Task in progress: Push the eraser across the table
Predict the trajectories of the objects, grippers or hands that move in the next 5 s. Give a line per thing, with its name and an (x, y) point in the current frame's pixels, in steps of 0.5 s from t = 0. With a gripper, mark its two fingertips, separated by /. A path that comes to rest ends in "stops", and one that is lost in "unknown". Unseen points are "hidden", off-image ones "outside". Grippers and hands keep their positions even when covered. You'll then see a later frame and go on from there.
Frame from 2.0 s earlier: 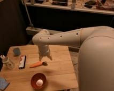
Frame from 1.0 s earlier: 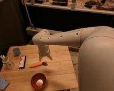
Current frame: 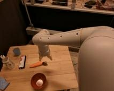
robot's right gripper: (40, 60)/(51, 59) (40, 60)/(51, 59) (39, 60)/(50, 58) (23, 65)/(35, 61) (12, 73)/(25, 66) (8, 80)/(21, 71) (7, 80)/(20, 74) (7, 79)/(21, 73) (7, 79)/(20, 74) (5, 80)/(19, 76) (5, 80)/(19, 76)

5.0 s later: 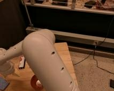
robot's right gripper: (5, 80)/(19, 76) (6, 79)/(16, 76) (10, 77)/(19, 74) (12, 75)/(21, 73) (12, 73)/(24, 71) (12, 73)/(24, 71) (14, 72)/(22, 71) (14, 72)/(22, 71) (15, 71)/(23, 70) (16, 70)/(23, 69) (16, 68)/(23, 67)

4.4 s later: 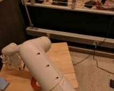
robot's right gripper: (16, 70)/(23, 69) (16, 69)/(23, 67) (17, 67)/(24, 66) (18, 64)/(25, 63) (19, 62)/(26, 61) (19, 61)/(25, 60) (19, 61)/(25, 60) (19, 60)/(25, 59) (20, 59)/(27, 59) (22, 57)/(28, 57) (18, 57)/(27, 56)

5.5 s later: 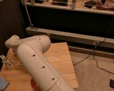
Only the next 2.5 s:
robot's right gripper: (21, 59)/(27, 58) (20, 60)/(26, 59) (19, 60)/(25, 59) (19, 60)/(25, 59) (20, 59)/(25, 58) (22, 55)/(27, 54)

